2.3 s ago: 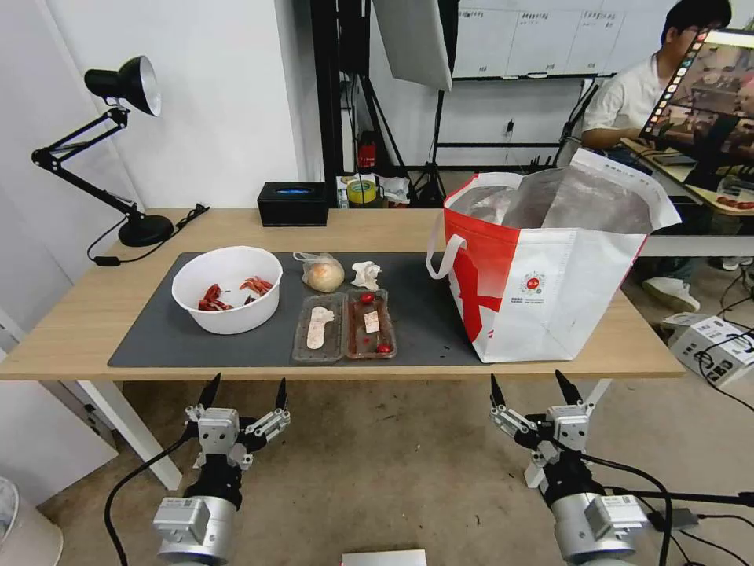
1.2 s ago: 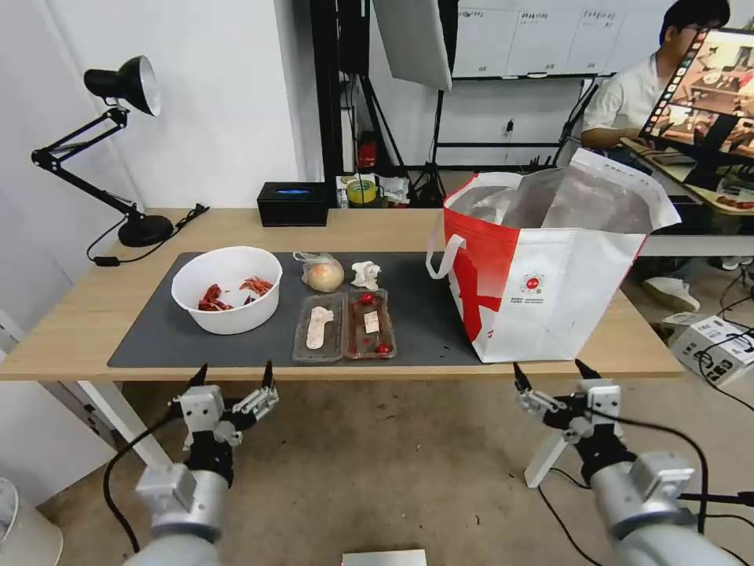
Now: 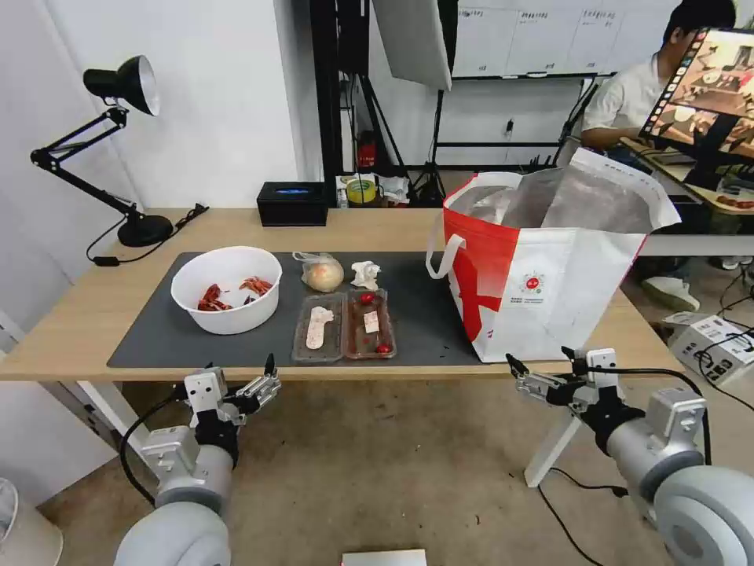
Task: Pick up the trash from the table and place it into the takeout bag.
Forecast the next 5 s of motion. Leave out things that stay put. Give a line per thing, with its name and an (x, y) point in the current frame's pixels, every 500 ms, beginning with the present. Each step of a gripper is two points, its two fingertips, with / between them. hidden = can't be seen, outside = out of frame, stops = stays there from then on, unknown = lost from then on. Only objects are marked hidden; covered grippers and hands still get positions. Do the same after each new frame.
robot's left gripper: (212, 367)/(272, 355) (260, 350)/(304, 326) (313, 361)/(337, 323) (334, 366)/(359, 329) (337, 366)/(362, 331) (337, 365)/(362, 330) (335, 365)/(361, 330) (331, 367)/(357, 333) (331, 363)/(355, 328) (332, 356)/(354, 320) (323, 346)/(344, 310)
robot's right gripper: (565, 351)/(509, 358) (561, 354)/(505, 362) (558, 356)/(502, 364) (561, 359)/(505, 367) (564, 362)/(508, 369) (565, 365)/(509, 371) (565, 366)/(509, 372) (564, 368)/(508, 374) (565, 372)/(508, 376) (566, 374)/(510, 378) (565, 378)/(509, 381)

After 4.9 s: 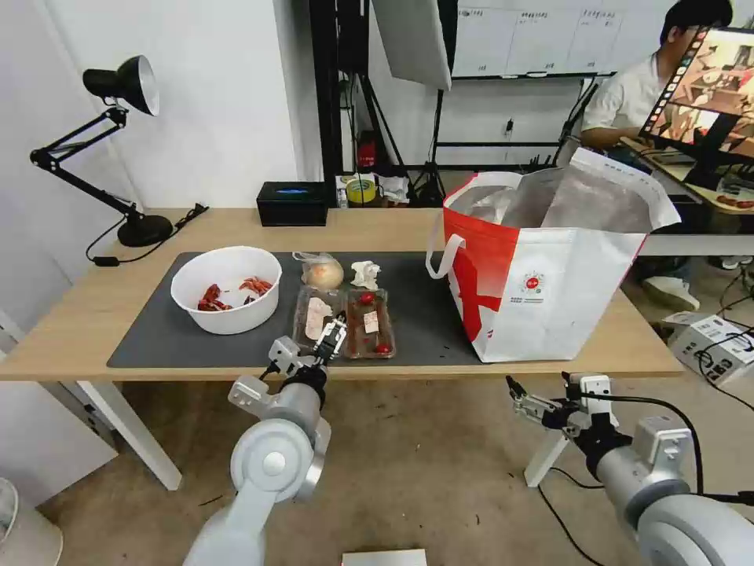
clear plastic clamshell box: (345, 322) (353, 318) (358, 316) (367, 320) stops
robot's left gripper: (323, 349)/(344, 312) (323, 328)/(343, 291) (327, 321)/(347, 283) (362, 322)/(384, 287) (373, 322)/(403, 294) (364, 269)/(406, 283) (375, 289)/(391, 306) (383, 316)/(383, 316) (375, 323)/(375, 323) (368, 327)/(368, 327) (366, 335)/(366, 336)
robot's right gripper: (565, 377)/(509, 380) (569, 377)/(512, 381) (573, 379)/(515, 382) (586, 382)/(526, 382) (593, 384)/(531, 383) (575, 385)/(516, 384) (546, 388)/(493, 385) (538, 385)/(488, 382) (518, 362)/(474, 356) (494, 332)/(456, 323) (465, 320)/(431, 308)

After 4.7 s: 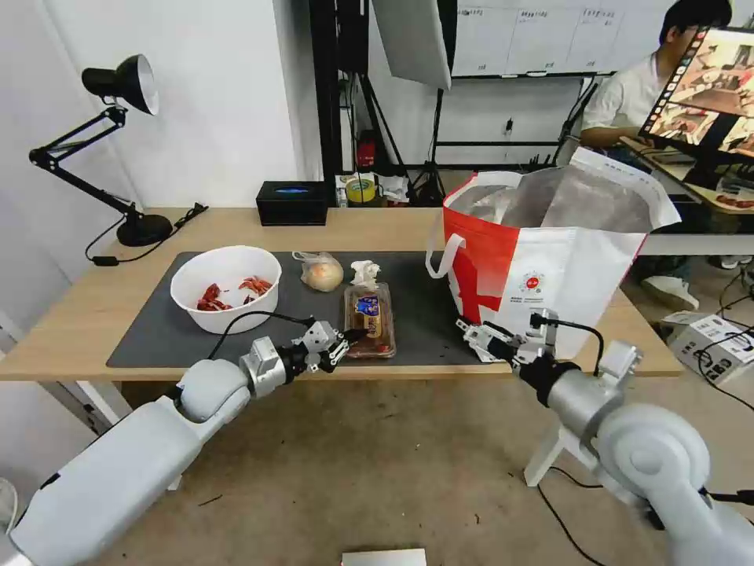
clear plastic clamshell box: (369, 321) (369, 321) (368, 321) (367, 321) (366, 320) (365, 320) (359, 323) (354, 325) (352, 311) (374, 250) (458, 172)
robot's left gripper: (367, 331)/(367, 332) (366, 335)/(366, 335) (366, 336)/(366, 336) (360, 336)/(360, 336) (358, 335)/(358, 335) (356, 337)/(356, 337) (356, 339)/(356, 339) (348, 338)/(348, 338) (319, 333)/(319, 334) (289, 334)/(289, 334) (285, 342)/(304, 359)
robot's right gripper: (485, 325)/(449, 315) (456, 319)/(421, 305) (431, 313)/(394, 300) (405, 307)/(367, 293) (392, 324)/(355, 308) (381, 329)/(345, 312) (374, 330)/(348, 317) (361, 333)/(356, 330) (355, 312)/(355, 312) (371, 245)/(371, 244) (464, 167)/(463, 167)

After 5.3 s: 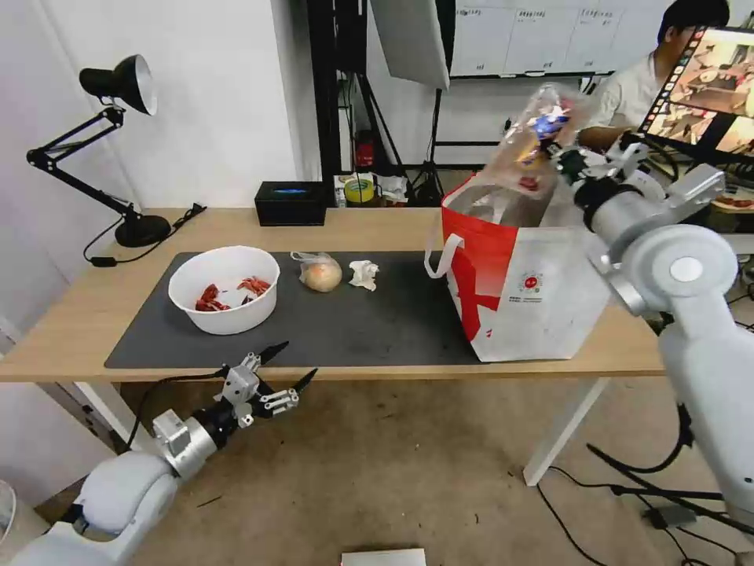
clear plastic clamshell box: (536, 141) (542, 174) (531, 190) hidden hidden hidden hidden hidden hidden hidden hidden
robot's left gripper: (285, 344)/(315, 371) (285, 345)/(323, 380) (285, 344)/(323, 379) (283, 341)/(321, 377) (278, 335)/(317, 371) (261, 325)/(302, 358) (215, 329)/(264, 351) (184, 364)/(236, 376) (181, 369)/(234, 381) (183, 373)/(236, 385) (189, 366)/(241, 380)
robot's right gripper: (542, 145)/(542, 144) (541, 184)/(541, 184) (540, 194)/(537, 192) (550, 200)/(528, 181) (556, 184)/(518, 158) (511, 198)/(459, 211) (516, 275)/(461, 296) (530, 353)/(476, 363) (519, 366)/(467, 374) (504, 371)/(453, 380) (473, 344)/(424, 358)

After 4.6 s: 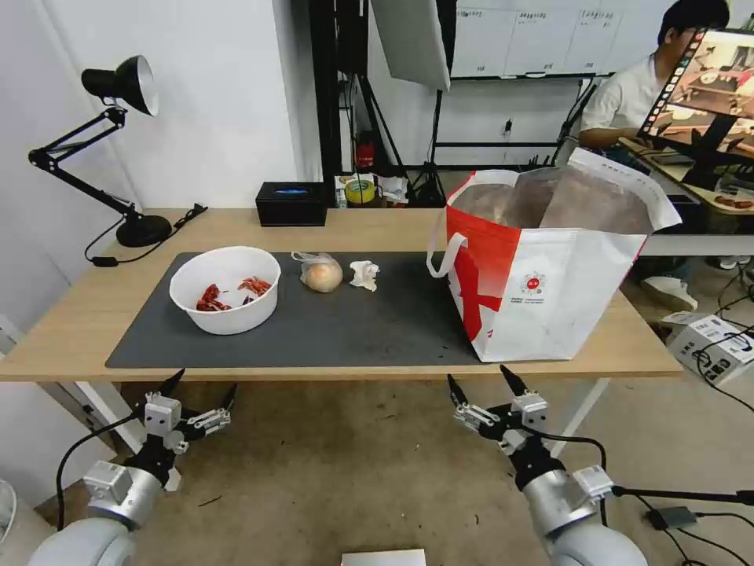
crumpled white tissue: (365, 275) (365, 275) (365, 275) (365, 275) hidden hidden hidden (365, 275) (367, 273) (368, 264) (369, 242)
robot's left gripper: (184, 372)/(236, 384) (189, 366)/(241, 380) (185, 362)/(238, 376) (186, 360)/(238, 375) (190, 366)/(243, 380) (189, 365)/(242, 379) (192, 362)/(244, 376) stops
robot's right gripper: (500, 368)/(449, 378) (464, 340)/(416, 356) (408, 311)/(364, 329) (394, 273)/(349, 282) (392, 259)/(350, 264) (385, 264)/(344, 269) (385, 269)/(345, 273) (389, 275)/(349, 276) (382, 277)/(357, 278) (371, 278)/(367, 278) (369, 255)/(369, 255)

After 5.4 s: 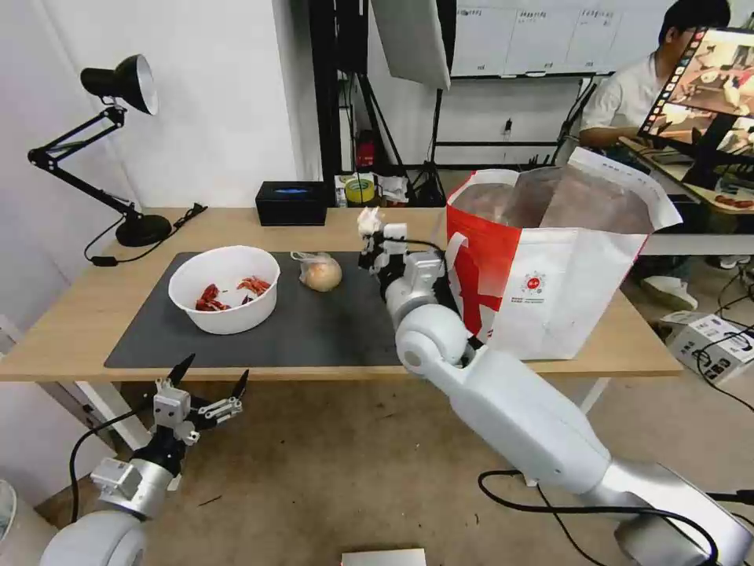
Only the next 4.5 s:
crumpled white tissue: (370, 223) (437, 187) (507, 173) (531, 169) hidden hidden hidden hidden hidden hidden
robot's left gripper: (194, 357)/(248, 371) (196, 358)/(250, 373) (206, 356)/(259, 371) (210, 356)/(262, 371) (210, 356)/(262, 371) (211, 356)/(263, 371) (208, 353)/(261, 368) (204, 355)/(257, 369) (206, 359)/(259, 373) (204, 365)/(257, 378)
robot's right gripper: (368, 222)/(368, 222) (453, 169)/(453, 169) (509, 177)/(509, 177) (524, 175)/(524, 175) (537, 177)/(517, 171) (556, 183)/(505, 170) (516, 164)/(460, 160) (467, 240)/(415, 259) (488, 316)/(437, 333) (486, 373)/(435, 385)

